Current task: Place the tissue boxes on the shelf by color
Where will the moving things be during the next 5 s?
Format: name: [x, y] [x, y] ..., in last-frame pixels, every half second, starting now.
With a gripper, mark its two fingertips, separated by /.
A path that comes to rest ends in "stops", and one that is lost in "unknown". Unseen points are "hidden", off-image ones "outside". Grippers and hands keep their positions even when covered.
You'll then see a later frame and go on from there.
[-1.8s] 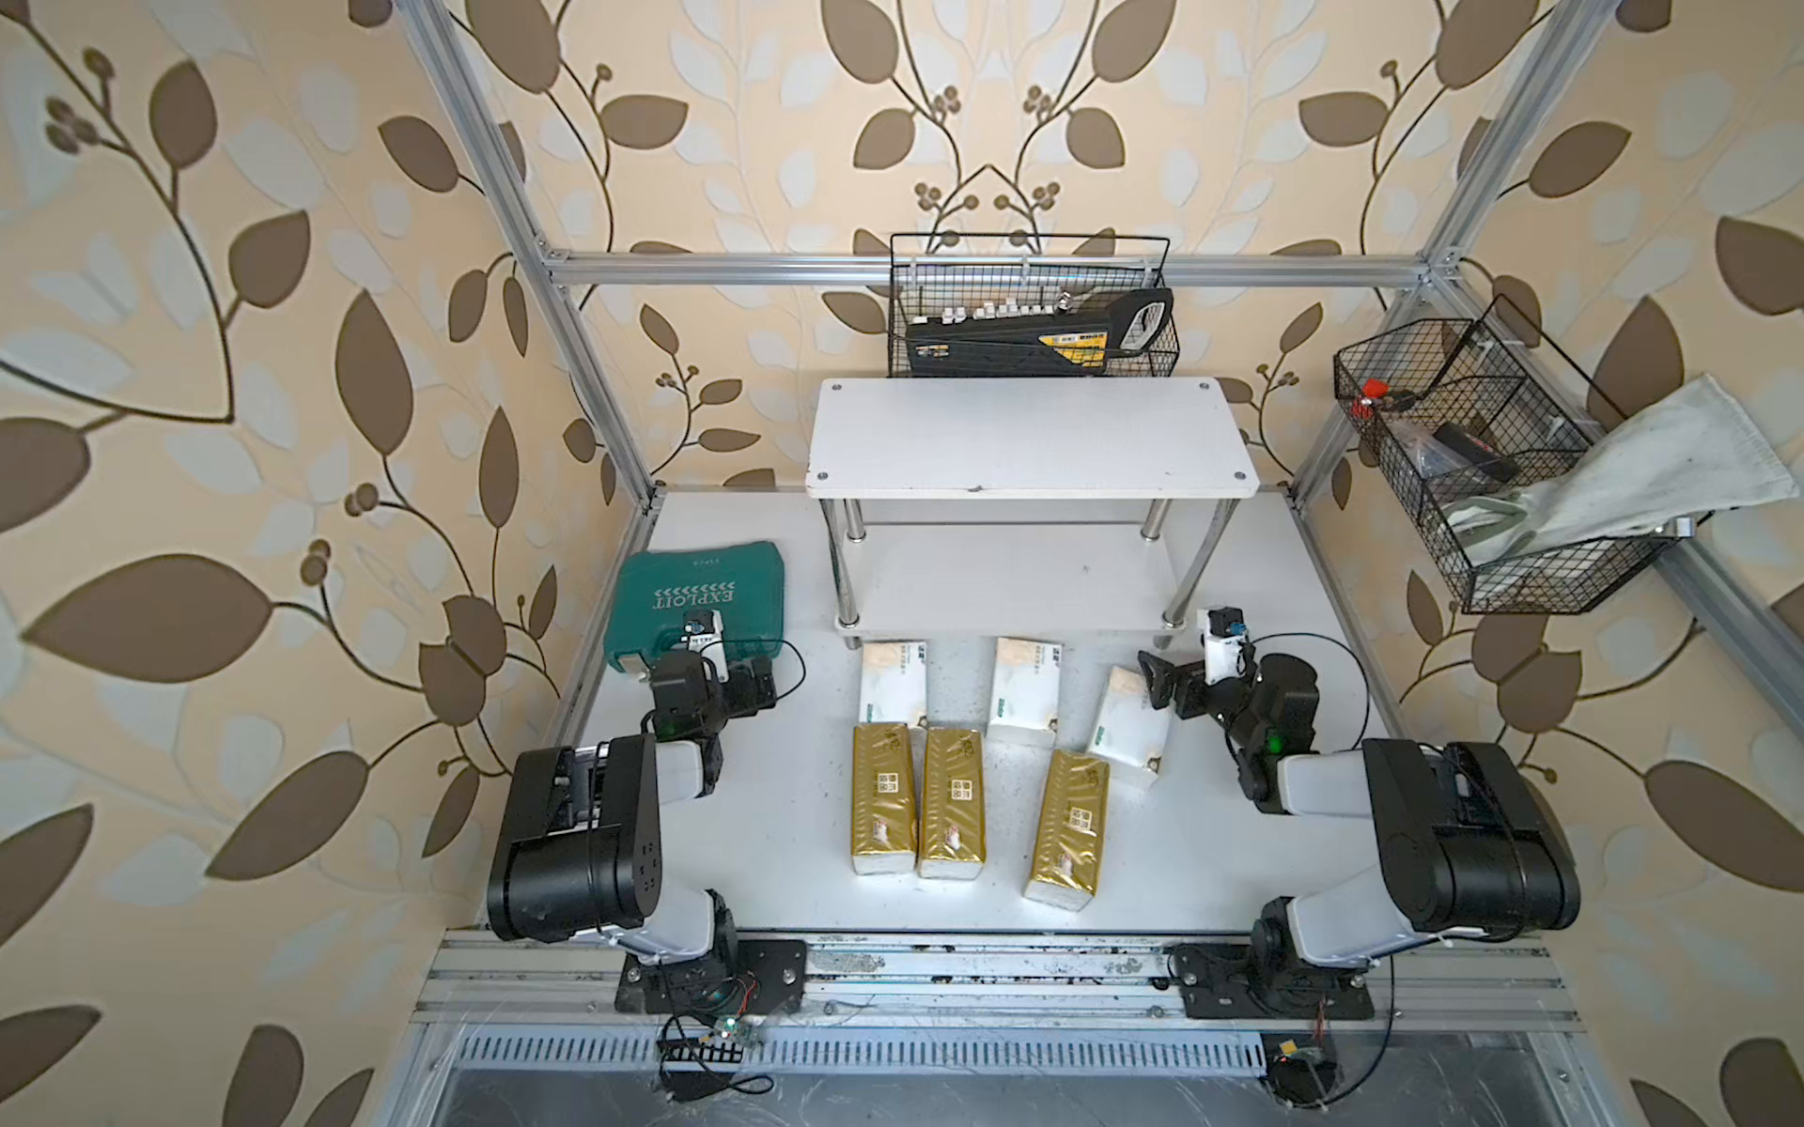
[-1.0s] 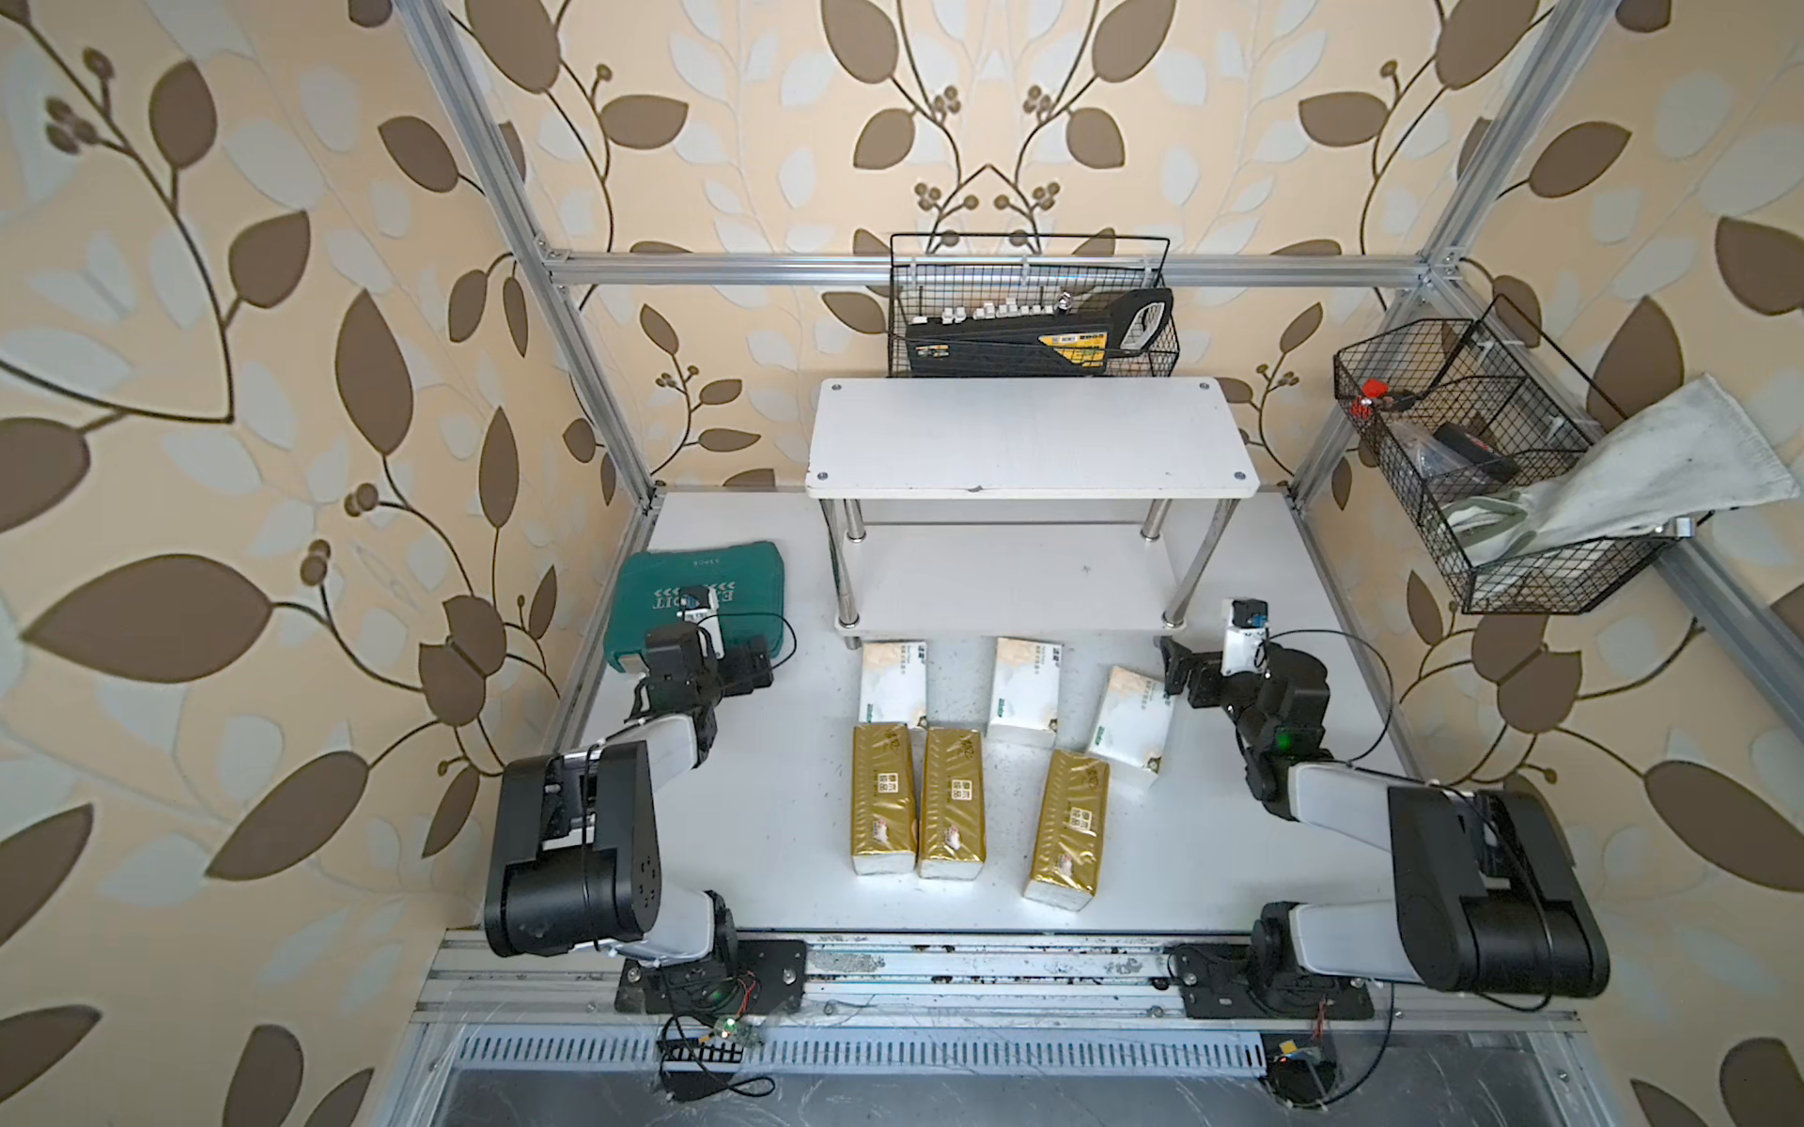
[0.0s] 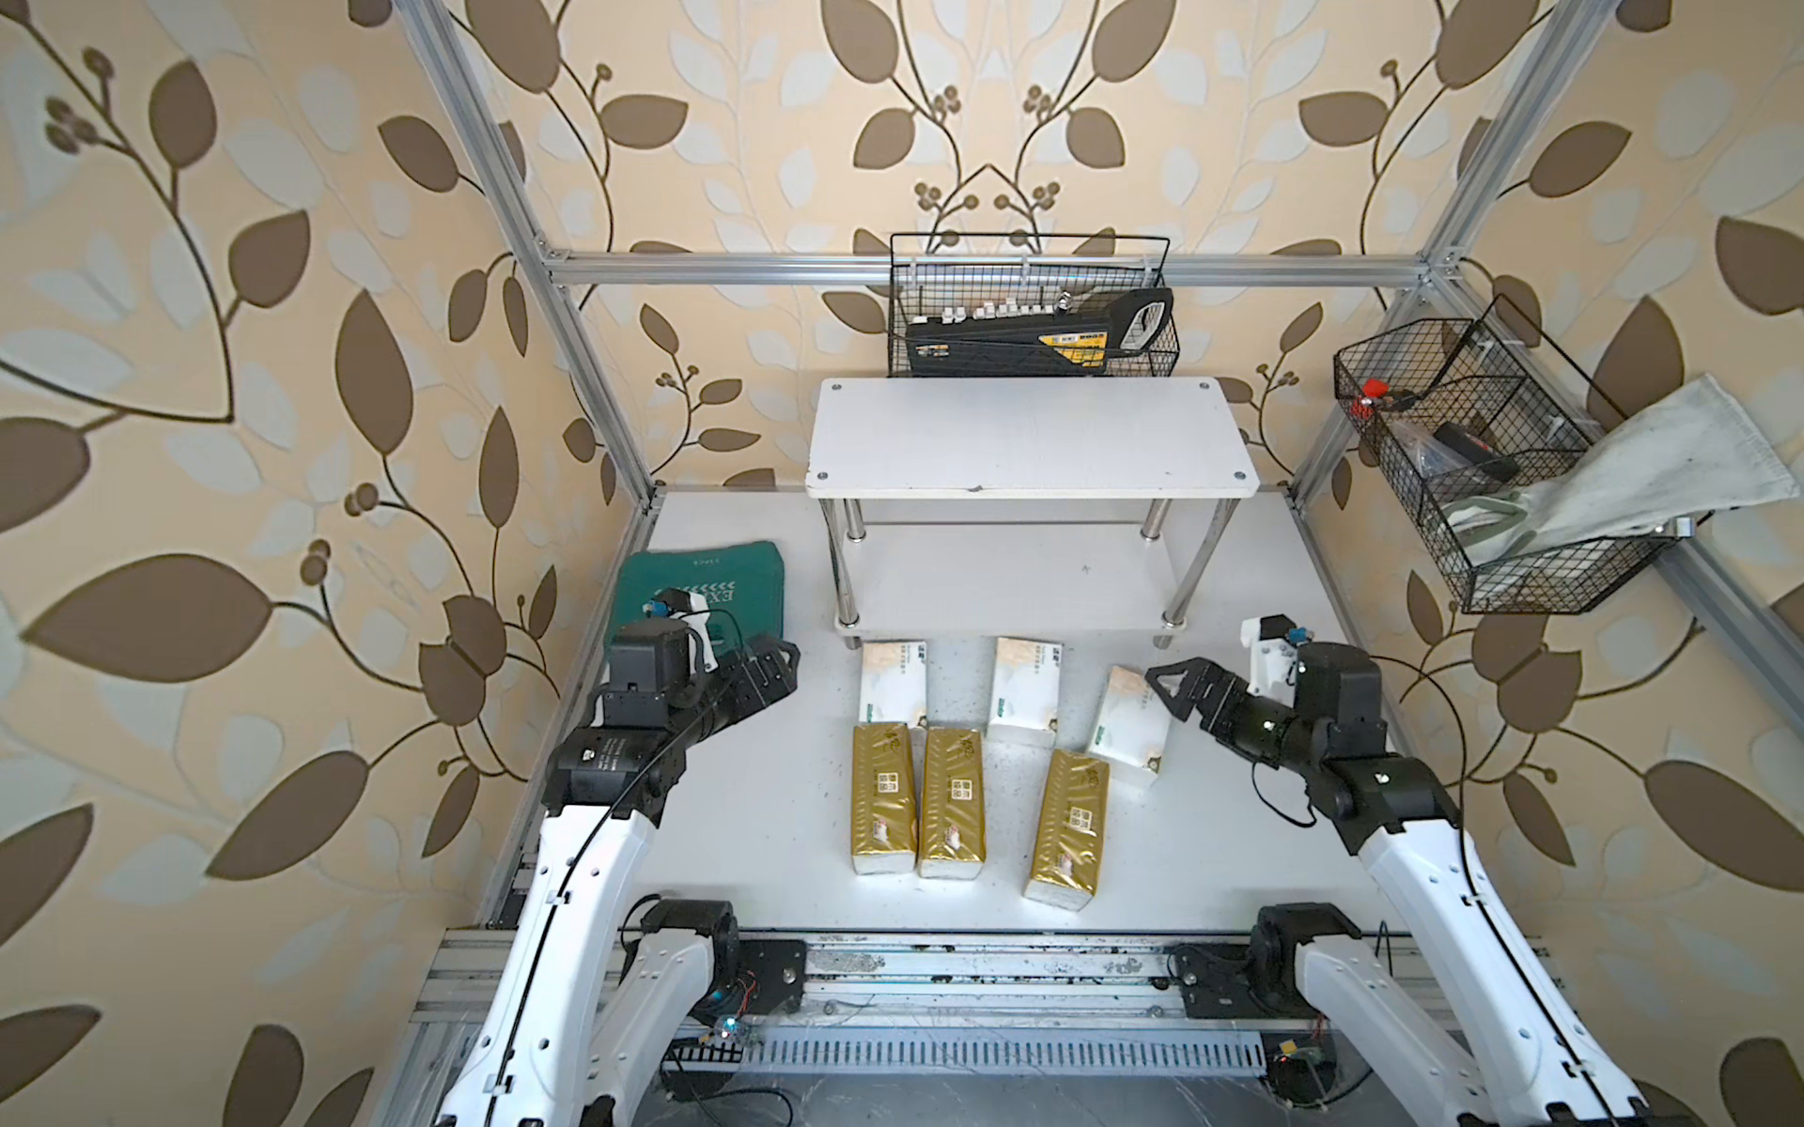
gold tissue pack: [1068, 828] [1068, 828] [1068, 828] [1067, 828] [1065, 826] [1093, 762] [1104, 669] [1102, 608] [1104, 592] stops
robot's left gripper: [731, 686]/[794, 651] [765, 741]/[829, 709] [796, 745]/[862, 720] [804, 746]/[872, 722] [807, 745]/[876, 722] [805, 726]/[874, 704] [804, 712]/[876, 693] [806, 713]/[878, 694] [813, 717]/[885, 699] [821, 719]/[892, 702] [827, 723]/[897, 706]
robot's right gripper: [1149, 675]/[1196, 706] [1053, 824]/[1125, 822] [1030, 842]/[1113, 836] [1024, 842]/[1105, 844] [1039, 859]/[1088, 862] [1079, 822]/[1123, 825] [1100, 675]/[1141, 679] [1089, 637]/[1130, 638] [1085, 620]/[1127, 621] [1076, 600]/[1135, 601] [1081, 593]/[1153, 597]

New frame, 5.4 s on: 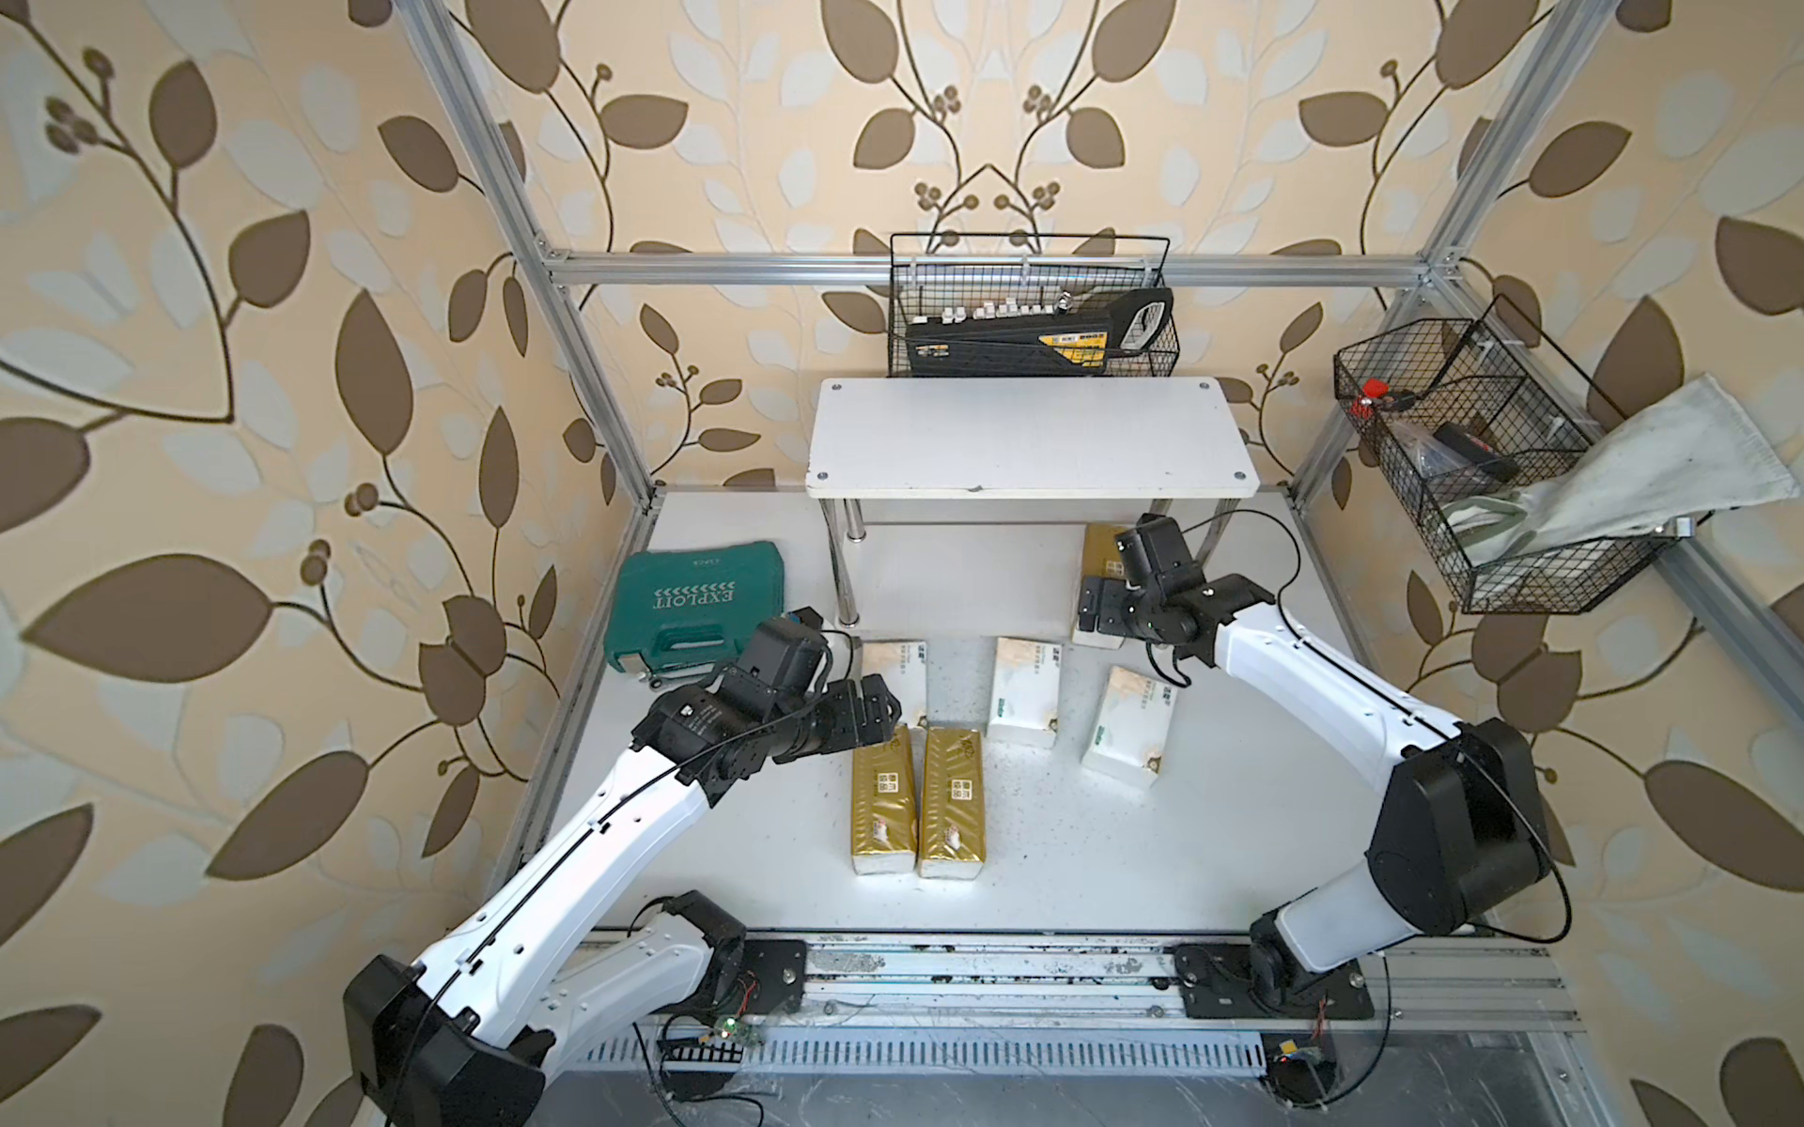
robot's right gripper: [1085, 604]/[1156, 615] [1071, 603]/[1138, 616] [1077, 590]/[1147, 605] [1061, 616]/[1128, 630] [1083, 616]/[1132, 623] [1093, 603]/[1137, 605] [1088, 597]/[1145, 596] [1092, 590]/[1162, 592] [1013, 687]/[1085, 674] [936, 805]/[1009, 783] [917, 823]/[989, 801]

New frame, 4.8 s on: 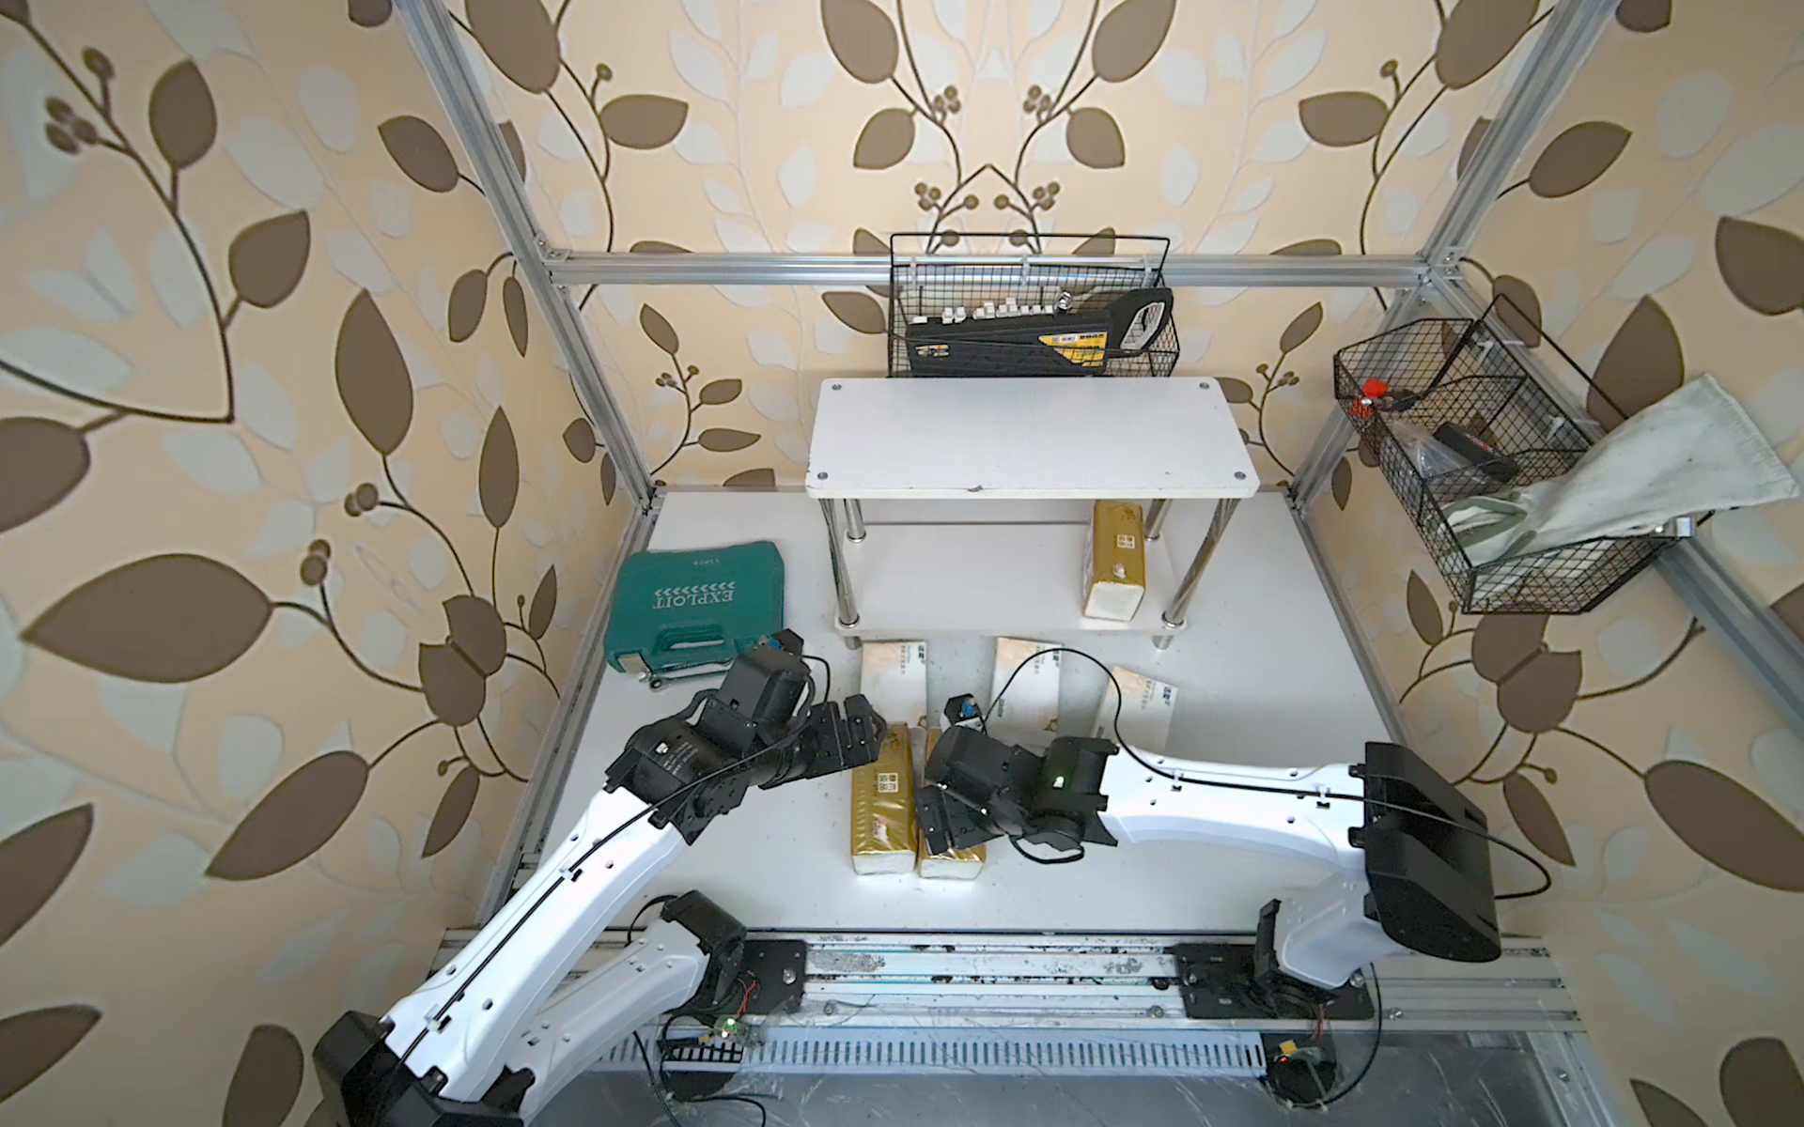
gold tissue pack: [953, 800] [958, 797] [967, 789] [969, 792] [979, 792] [1023, 724] [1024, 641] [1020, 587] [1024, 572] stops
robot's right gripper: [921, 817]/[993, 795] [929, 820]/[991, 798] [937, 812]/[1007, 785] [942, 845]/[1012, 815] [974, 851]/[1016, 831] [1014, 781]/[1057, 770] [992, 677]/[1039, 672] [998, 618]/[1045, 617] [1006, 597]/[1053, 596] [995, 595]/[1062, 591] [1007, 605]/[1077, 602]

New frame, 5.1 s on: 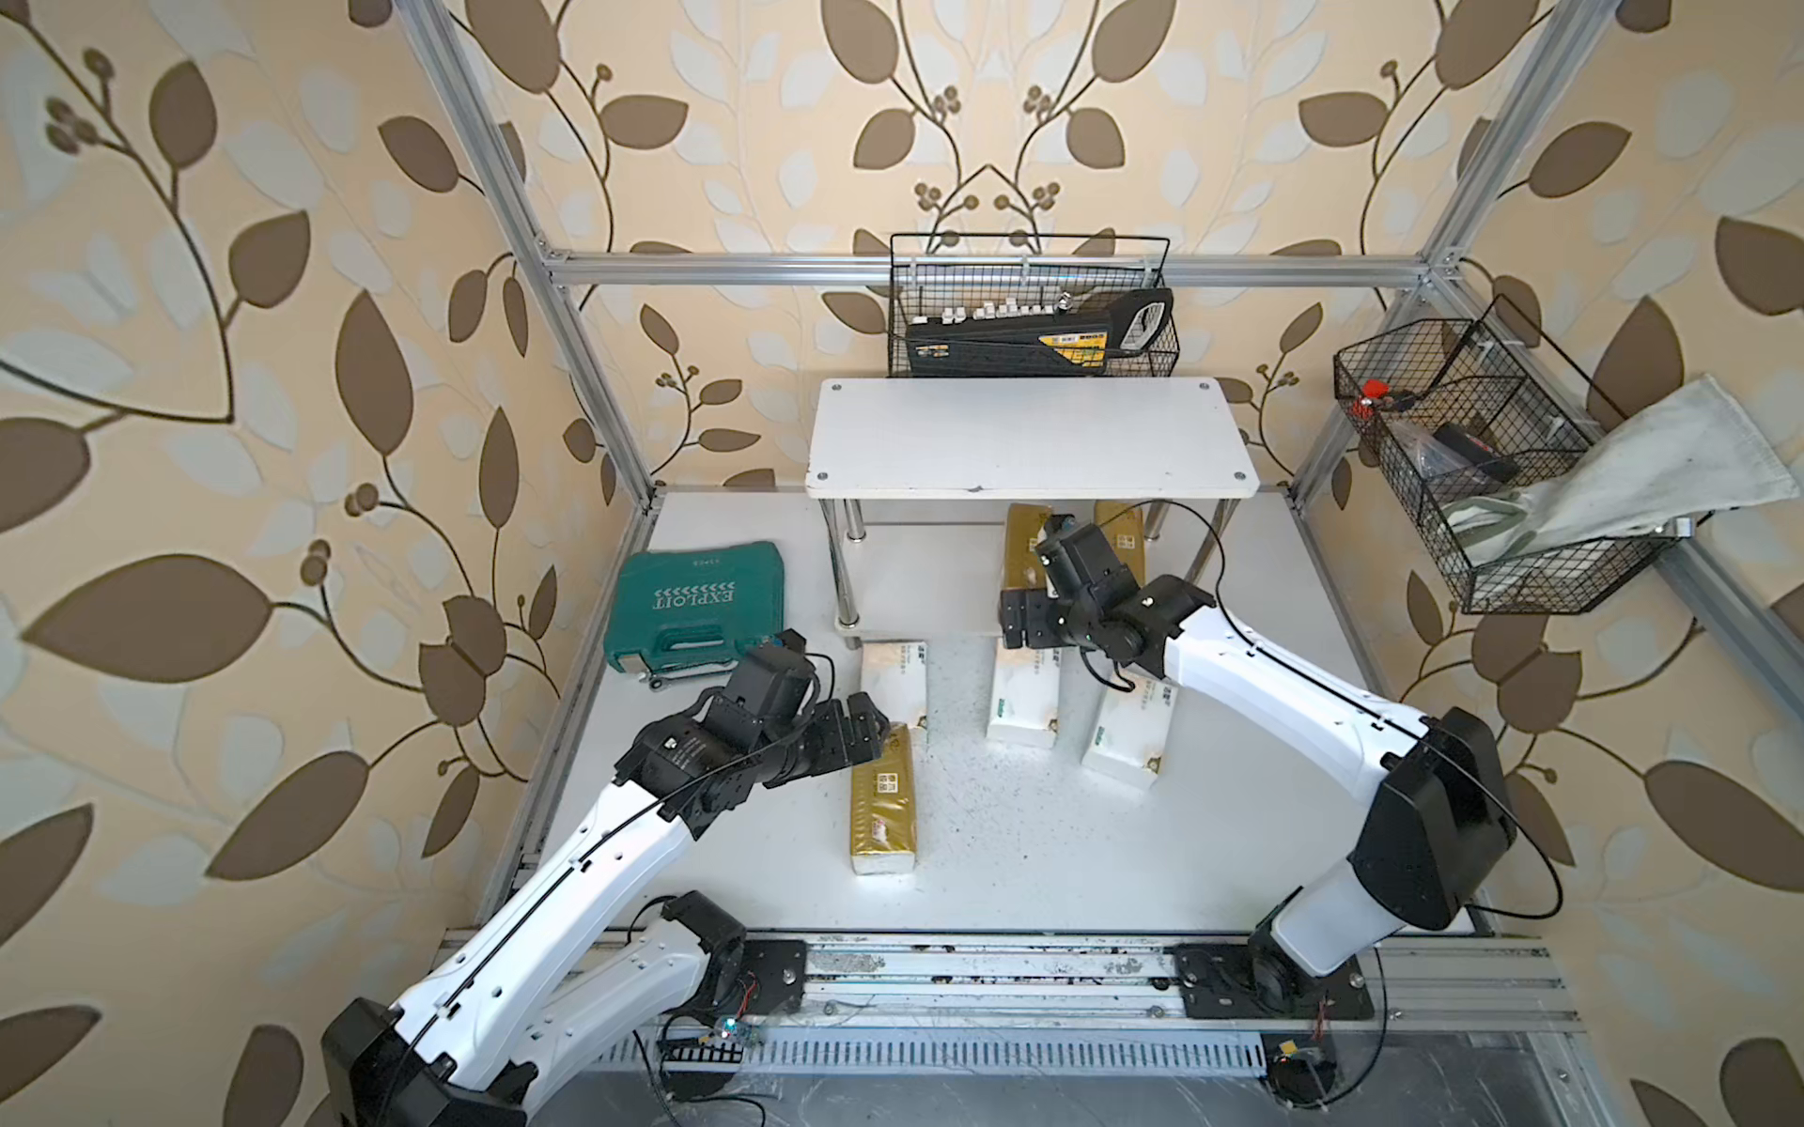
gold tissue pack: [882, 797] [882, 797] [882, 797] [882, 797] [882, 802] [882, 804] [877, 778] [879, 714] [885, 668] [896, 629] [904, 601]
robot's left gripper: [816, 747]/[886, 726] [832, 811]/[906, 791] [829, 838]/[909, 821] [845, 832]/[923, 814] [851, 839]/[923, 821] [859, 843]/[901, 832] [855, 823]/[895, 818] [857, 760]/[901, 757] [870, 679]/[909, 671] [883, 623]/[920, 614] [886, 629]/[923, 621]
robot's right gripper: [1003, 616]/[1073, 612] [996, 709]/[1067, 697] [1029, 732]/[1101, 723] [1033, 741]/[1105, 731] [1040, 733]/[1111, 726] [1045, 734]/[1117, 728] [1052, 730]/[1124, 726] [1062, 726]/[1133, 724] [1071, 735]/[1144, 734] [1079, 740]/[1152, 739] [1088, 748]/[1162, 748]

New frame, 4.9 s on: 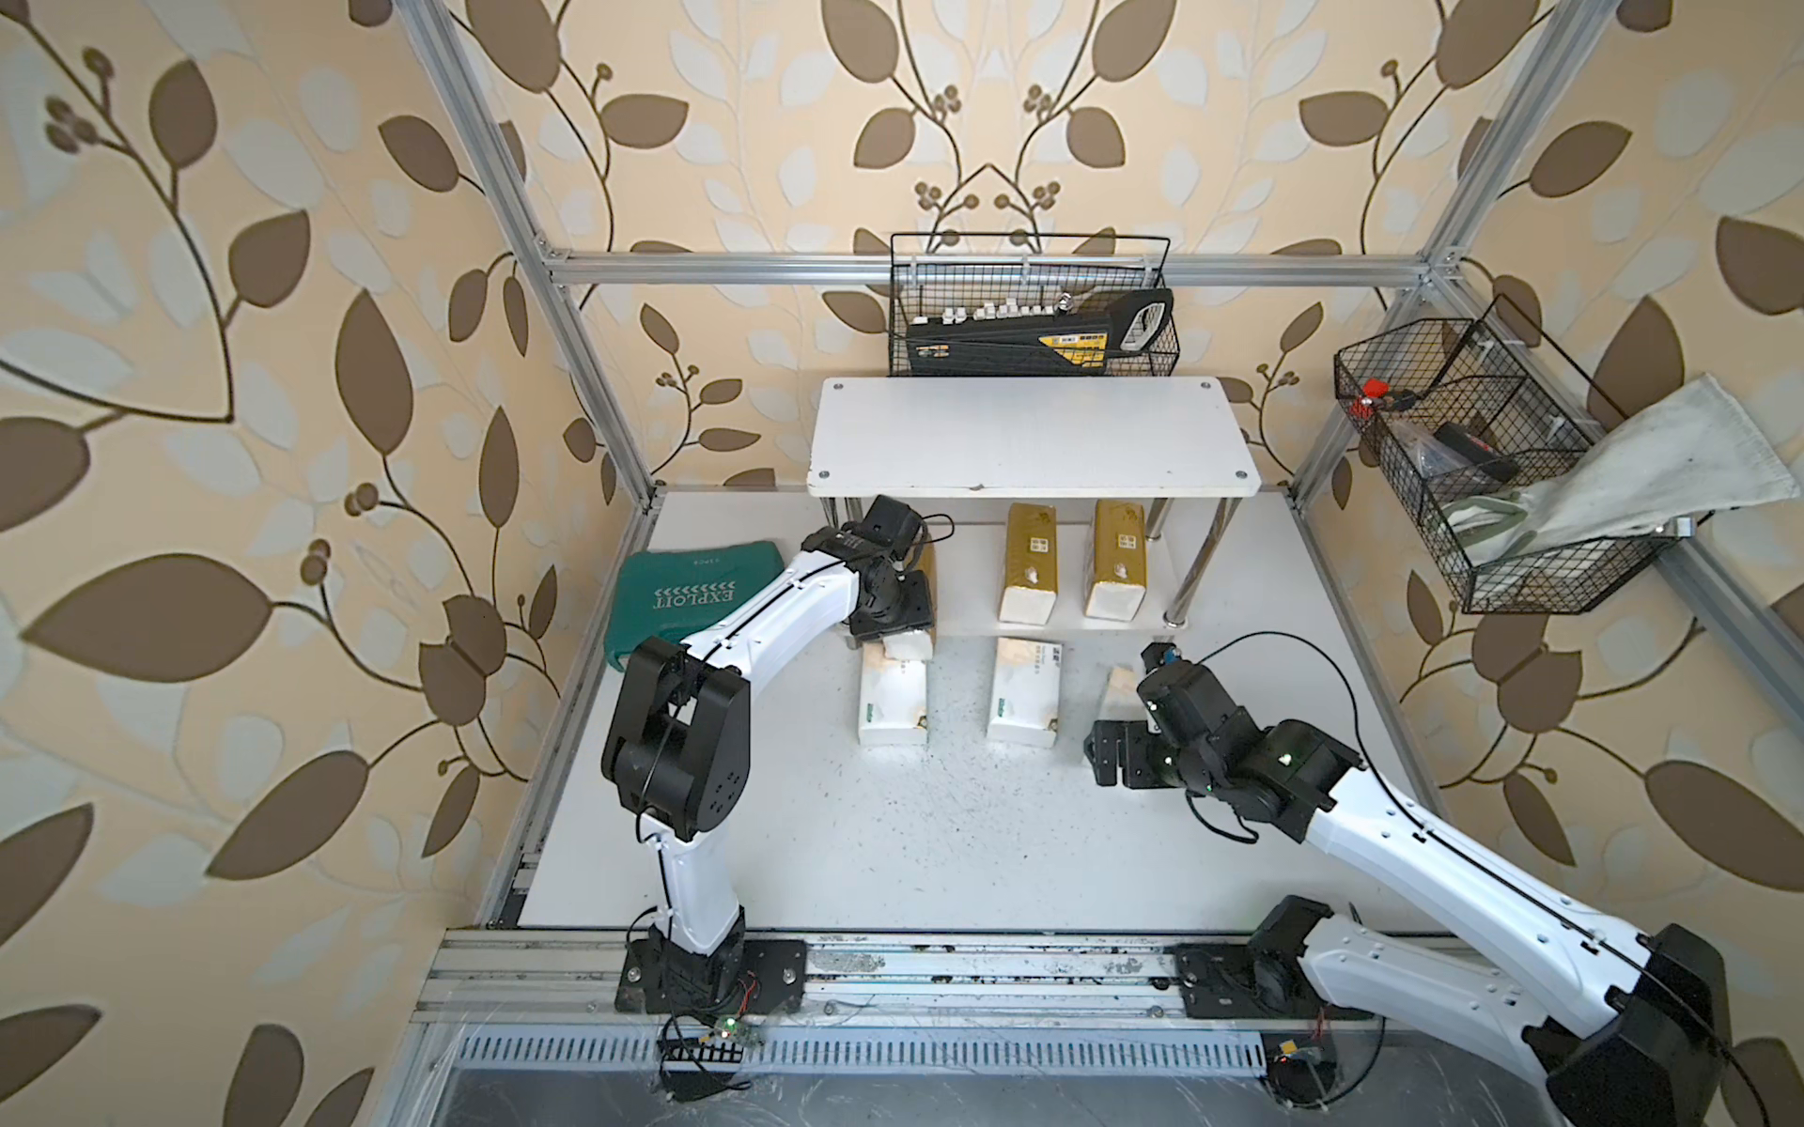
robot's left gripper: [889, 625]/[925, 617] [865, 645]/[926, 634] [875, 626]/[941, 612] [873, 598]/[940, 583] [868, 626]/[940, 617] [866, 696]/[936, 685] [886, 686]/[953, 674] [895, 658]/[961, 647] [904, 629]/[967, 617] [916, 625]/[978, 613] [922, 619]/[985, 606]
robot's right gripper: [1087, 747]/[1161, 746] [1089, 749]/[1163, 748] [1089, 749]/[1163, 749] [1087, 750]/[1161, 751] [1087, 750]/[1161, 751] [1087, 750]/[1160, 752] [1096, 747]/[1170, 753] [1107, 750]/[1182, 757] [1114, 752]/[1189, 760] stops

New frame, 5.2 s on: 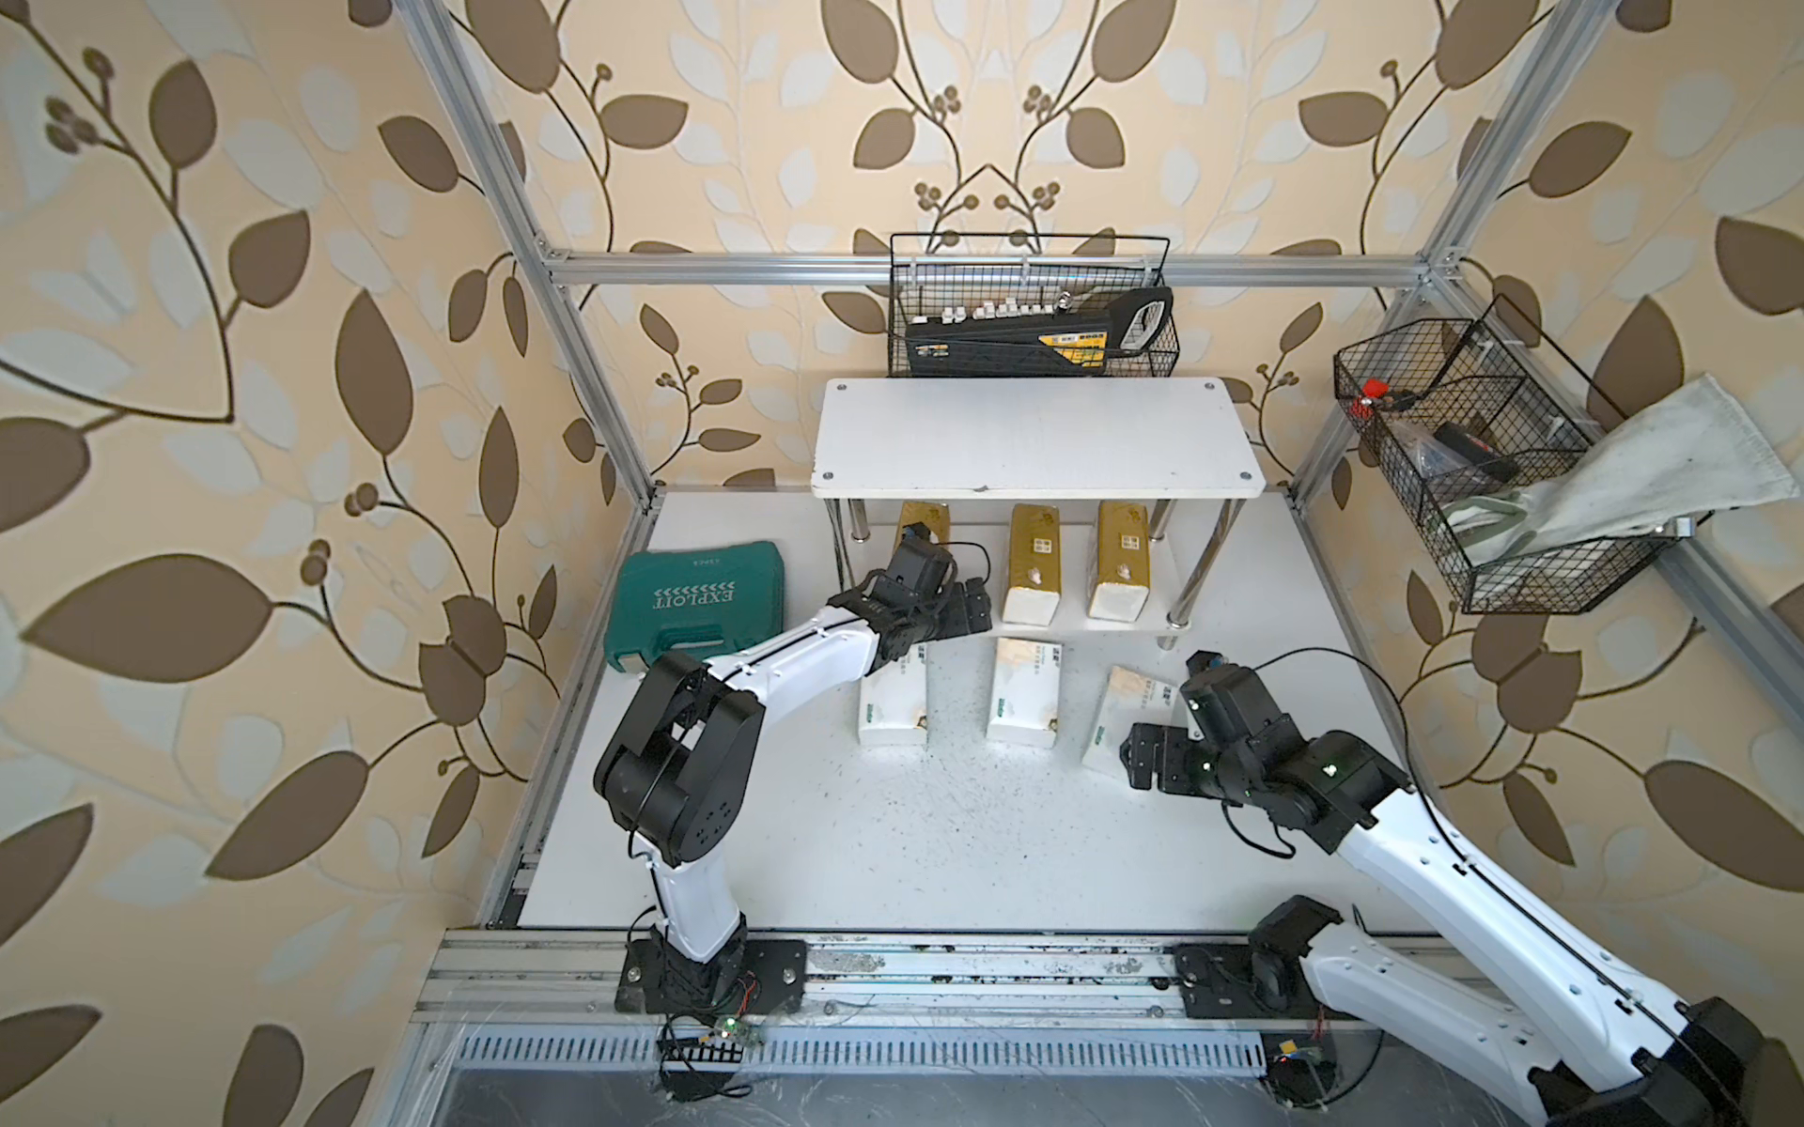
white tissue pack: [1133, 721] [1133, 721] [1133, 721] [1133, 721] [1133, 721] [1139, 728] [1149, 727] [1158, 654] [1193, 490] [1227, 390] [1201, 403]
robot's left gripper: [927, 615]/[990, 603] [888, 604]/[959, 591] [799, 710]/[874, 692] [820, 728]/[892, 709] [828, 729]/[900, 709] [834, 727]/[905, 708] [857, 694]/[927, 676] [876, 646]/[949, 637] [880, 609]/[956, 604] [892, 587]/[969, 586] [892, 592]/[969, 590]
robot's right gripper: [1123, 753]/[1199, 762] [1123, 736]/[1198, 749] [1117, 728]/[1192, 747] [1095, 735]/[1166, 759] [1088, 740]/[1159, 762] [1092, 748]/[1155, 767] [1123, 776]/[1182, 791] [1135, 714]/[1192, 723] [1136, 521]/[1202, 525] [1205, 427]/[1270, 444] [1167, 441]/[1230, 451]

